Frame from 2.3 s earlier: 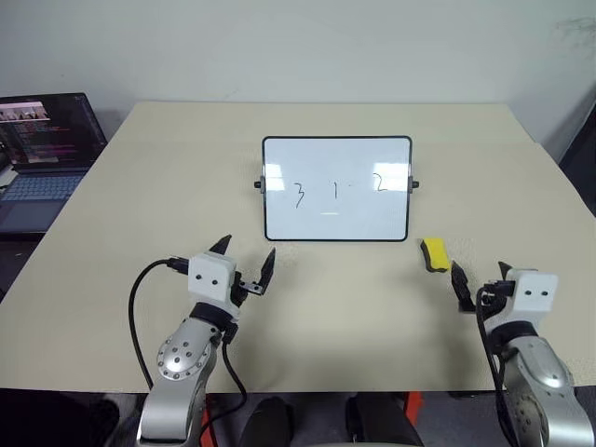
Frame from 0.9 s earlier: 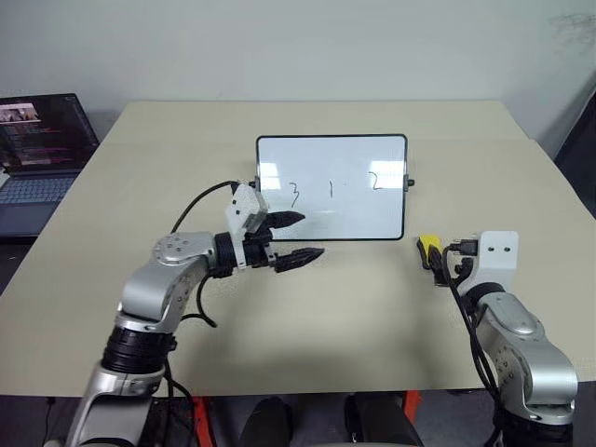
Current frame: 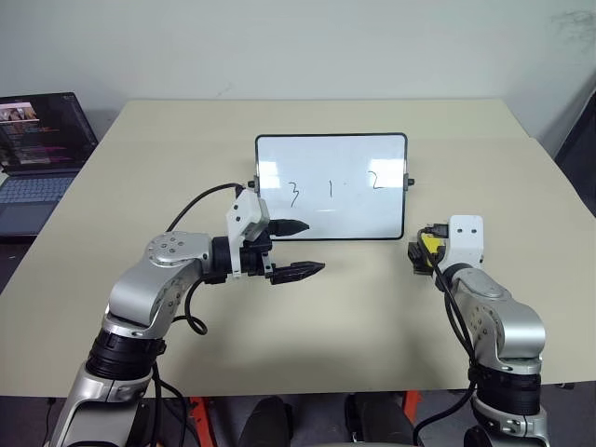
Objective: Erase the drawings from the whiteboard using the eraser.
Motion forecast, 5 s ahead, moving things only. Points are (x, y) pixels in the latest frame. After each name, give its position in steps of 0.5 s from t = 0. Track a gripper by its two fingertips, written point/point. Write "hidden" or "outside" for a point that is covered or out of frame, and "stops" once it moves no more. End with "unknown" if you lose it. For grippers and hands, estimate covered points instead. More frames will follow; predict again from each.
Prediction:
yellow and black eraser: (432, 253) (432, 253) (432, 253) (433, 251) (435, 239) (428, 198) (399, 159) (384, 154) (377, 159) (380, 172) (385, 191)
left gripper: (309, 226)/(325, 265) (310, 226)/(326, 266) (310, 226)/(326, 266) (310, 224)/(326, 263) (310, 215)/(326, 255) (290, 193)/(312, 229) (288, 178)/(312, 213) (294, 174)/(318, 210) (302, 175)/(325, 211) (306, 177)/(329, 214) (310, 179)/(332, 216)
right gripper: (412, 248)/(456, 249) (410, 248)/(454, 248) (410, 249)/(453, 250) (416, 249)/(448, 248) (423, 238)/(447, 237) (416, 197)/(440, 196) (387, 160)/(411, 156) (372, 157)/(396, 152) (366, 162)/(389, 157) (369, 175)/(392, 170) (374, 194)/(397, 189)

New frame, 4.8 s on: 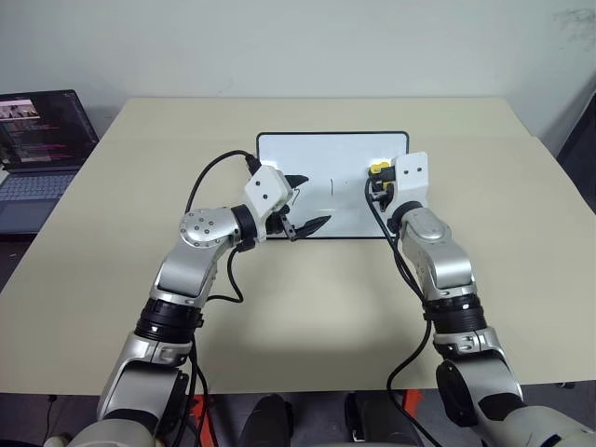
yellow and black eraser: (382, 180) (389, 209) (384, 180) (378, 177) (380, 189) (392, 199) (395, 201) (396, 204) (395, 202) (392, 199) (385, 165)
left gripper: (309, 179)/(331, 216) (312, 180)/(334, 217) (315, 182)/(336, 219) (317, 180)/(338, 218) (318, 179)/(340, 217) (318, 179)/(340, 217) (319, 178)/(341, 216) (312, 184)/(334, 221) (296, 192)/(317, 229) (283, 190)/(304, 227) (286, 184)/(307, 221)
right gripper: (371, 183)/(394, 178) (378, 211)/(401, 206) (372, 183)/(396, 177) (366, 180)/(389, 174) (368, 193)/(391, 186) (381, 202)/(403, 197) (383, 203)/(407, 196) (384, 205)/(408, 199) (383, 204)/(407, 197) (380, 201)/(404, 195) (372, 168)/(396, 160)

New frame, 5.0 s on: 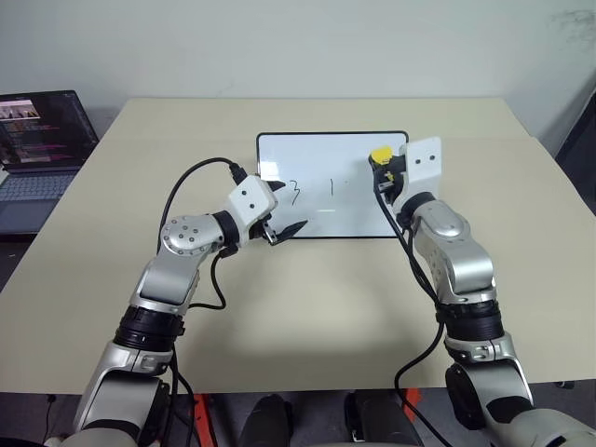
yellow and black eraser: (385, 165) (368, 160) (354, 159) (348, 169) (343, 169) (338, 170) (339, 183) (344, 201) (353, 212) (357, 212) (360, 209)
left gripper: (286, 184)/(307, 221) (284, 185)/(306, 221) (281, 187)/(304, 223) (281, 187)/(303, 224) (279, 190)/(301, 226) (277, 192)/(300, 228) (275, 191)/(299, 227) (274, 188)/(298, 224) (276, 186)/(299, 222) (276, 186)/(299, 224) (271, 190)/(294, 227)
right gripper: (372, 168)/(396, 160) (356, 164)/(379, 155) (344, 164)/(366, 154) (338, 174)/(359, 164) (333, 175)/(354, 164) (329, 176)/(349, 164) (329, 188)/(349, 176) (334, 207)/(354, 194) (342, 216)/(362, 203) (345, 214)/(364, 201) (348, 211)/(367, 198)

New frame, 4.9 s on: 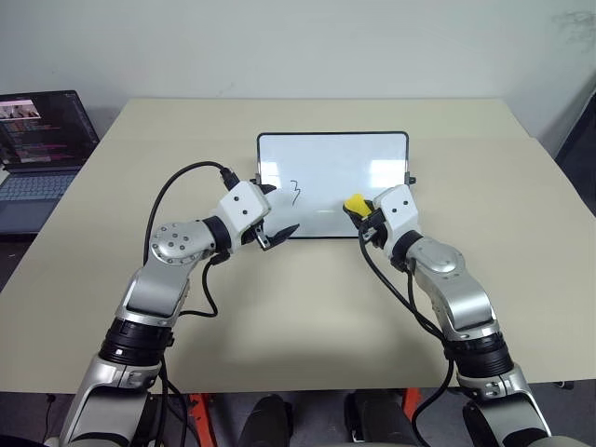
yellow and black eraser: (360, 212) (350, 184) (325, 137) (297, 107) (311, 162) (305, 182) (287, 186) (299, 203) (316, 213) (291, 167) (285, 165)
left gripper: (277, 187)/(299, 224) (253, 197)/(279, 230) (242, 197)/(271, 229) (248, 201)/(278, 230) (247, 201)/(277, 230) (243, 200)/(275, 229) (242, 202)/(274, 231) (240, 203)/(273, 231) (248, 194)/(279, 223) stops
right gripper: (348, 214)/(368, 201) (338, 188)/(358, 174) (313, 141)/(334, 127) (285, 112)/(306, 98) (302, 169)/(321, 155) (297, 190)/(315, 176) (279, 194)/(297, 180) (292, 210)/(308, 196) (307, 220)/(325, 206) (282, 173)/(301, 159) (277, 172)/(295, 157)

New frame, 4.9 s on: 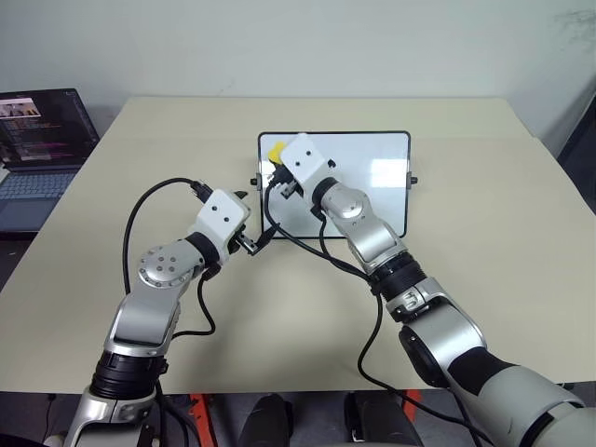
yellow and black eraser: (283, 158) (293, 190) (305, 204) (305, 189) (304, 173) (300, 178) (306, 187) (319, 200) (310, 176) (294, 183) (311, 194)
right gripper: (275, 166)/(293, 151) (285, 197)/(304, 183) (297, 211)/(316, 197) (297, 196)/(315, 182) (296, 181)/(315, 167) (292, 185)/(310, 171) (298, 195)/(316, 181) (311, 207)/(330, 193) (302, 183)/(321, 169) (286, 190)/(304, 176) (303, 201)/(321, 187)

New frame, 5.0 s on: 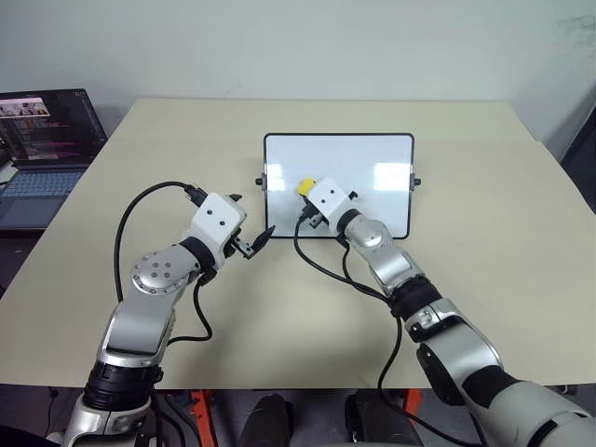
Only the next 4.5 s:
yellow and black eraser: (311, 194) (327, 206) (340, 193) (399, 192) (446, 223) (445, 235) (444, 243) (441, 245) stops
left gripper: (242, 197)/(275, 225) (254, 191)/(285, 222) (278, 195)/(307, 228) (308, 203)/(333, 242) (320, 211)/(340, 253) (325, 216)/(343, 258) (326, 218)/(344, 260) (314, 222)/(335, 261) (265, 249)/(296, 271) (215, 276)/(258, 280)
right gripper: (303, 201)/(321, 187) (319, 213)/(337, 199) (330, 200)/(350, 186) (388, 196)/(411, 186) (434, 223)/(458, 219) (433, 236)/(457, 232) (430, 244)/(458, 240) (424, 244)/(468, 242) (437, 256)/(482, 255) (450, 267)/(496, 268)

